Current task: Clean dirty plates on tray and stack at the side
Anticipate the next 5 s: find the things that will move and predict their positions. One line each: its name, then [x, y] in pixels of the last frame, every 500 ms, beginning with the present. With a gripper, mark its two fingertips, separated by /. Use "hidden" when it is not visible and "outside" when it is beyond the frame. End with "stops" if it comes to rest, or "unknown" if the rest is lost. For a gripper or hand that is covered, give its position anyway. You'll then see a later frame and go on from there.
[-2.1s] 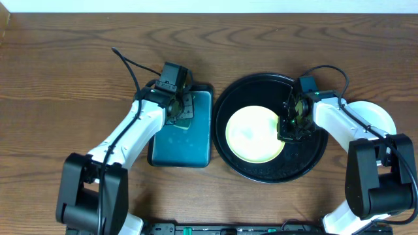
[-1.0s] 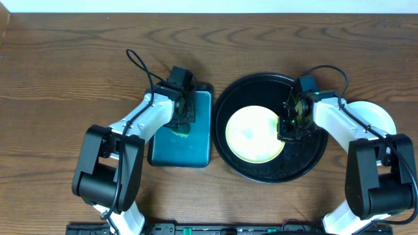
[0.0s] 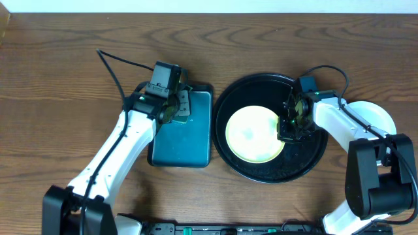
green sponge: [180, 109] [180, 114] [181, 122] [180, 123] [180, 121] [180, 115] [180, 120] [180, 124] [180, 124] [180, 117] [180, 117]
robot's left gripper: [177, 102]/[179, 101] [177, 107]/[180, 107] [178, 121]/[181, 121] [179, 121]/[181, 121] [179, 119]/[180, 118] [177, 107]/[179, 107] [178, 118]/[180, 118] [179, 122]/[181, 122] [179, 122]/[181, 122] [178, 109]/[179, 109] [178, 111]/[180, 111]

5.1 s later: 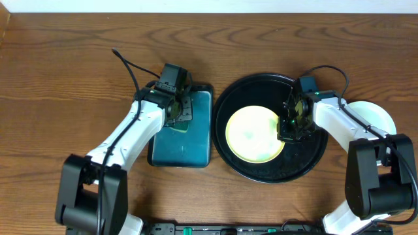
yellow plate: [255, 134] [255, 134] [255, 134] [254, 133] [254, 133] [253, 125] [272, 117] [296, 117] [296, 104] [294, 94] [284, 95]
robot's left gripper: [178, 112]/[180, 112] [175, 119]/[184, 119] [170, 113]/[184, 112] [168, 117]/[183, 116] stops
robot's right gripper: [282, 140]/[282, 140] [282, 140]/[282, 140] [282, 140]/[283, 140] [281, 138]/[281, 138] [280, 137]/[280, 137] [277, 130]/[277, 130] [304, 122]/[304, 122] [328, 122]/[328, 122] [334, 111]/[334, 111] [325, 94]/[325, 94] [307, 87]/[307, 87]

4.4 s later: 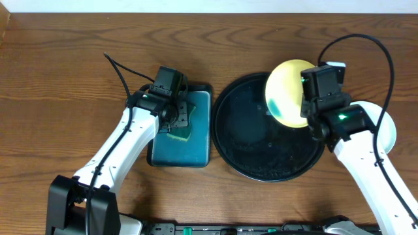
yellow plate: [296, 93] [286, 95] [275, 96] [269, 97] [272, 96] [274, 95] [274, 90] [276, 91] [276, 89] [272, 95] [304, 94]
robot's right gripper: [326, 97]/[326, 97] [311, 87]/[311, 87] [286, 90]/[286, 90] [286, 88]/[286, 88] [283, 85]/[283, 85] [283, 74]/[283, 74] [285, 71]/[285, 71] [287, 73]/[287, 73] [292, 74]/[292, 74] [294, 87]/[294, 87] [332, 103]/[332, 103]

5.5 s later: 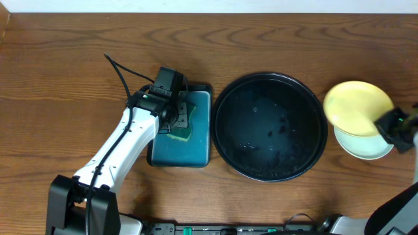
yellow plate: [359, 109] [365, 124] stops
robot's left gripper: [167, 120]/[182, 118] [167, 120]/[182, 118] [167, 120]/[182, 118] [167, 120]/[182, 118] [167, 120]/[182, 118] [167, 120]/[182, 118] [167, 120]/[182, 118] [167, 120]/[182, 118] [167, 120]/[182, 118] [166, 125]/[181, 124] [156, 149]/[174, 148]
robot's right gripper: [382, 131]/[382, 131] [390, 154]/[390, 154] [379, 141]/[384, 152] [376, 139]/[382, 152] [376, 137]/[382, 152] [369, 132]/[378, 148] [351, 121]/[365, 137] [330, 114]/[347, 127] [310, 113]/[330, 120] [291, 121]/[313, 123] [296, 130]/[321, 134]

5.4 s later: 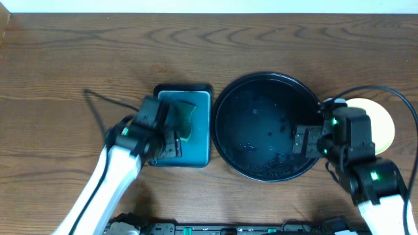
robot's left gripper: [151, 149]/[176, 146] [146, 145]/[172, 142] [151, 135]/[177, 133] [154, 140]/[179, 137] stops
robot's right gripper: [293, 130]/[328, 130] [297, 142]/[334, 141] [297, 143]/[334, 142] [297, 143]/[335, 142] [310, 144]/[349, 143] [316, 131]/[354, 131] [309, 128]/[345, 128] [301, 134]/[336, 133] stops

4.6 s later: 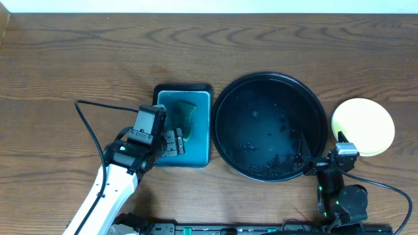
robot's left gripper: [154, 141]/[180, 138] [152, 141]/[178, 138] [137, 132]/[162, 127] [118, 131]/[142, 126] [116, 133]/[144, 130] [120, 135]/[147, 133] stops

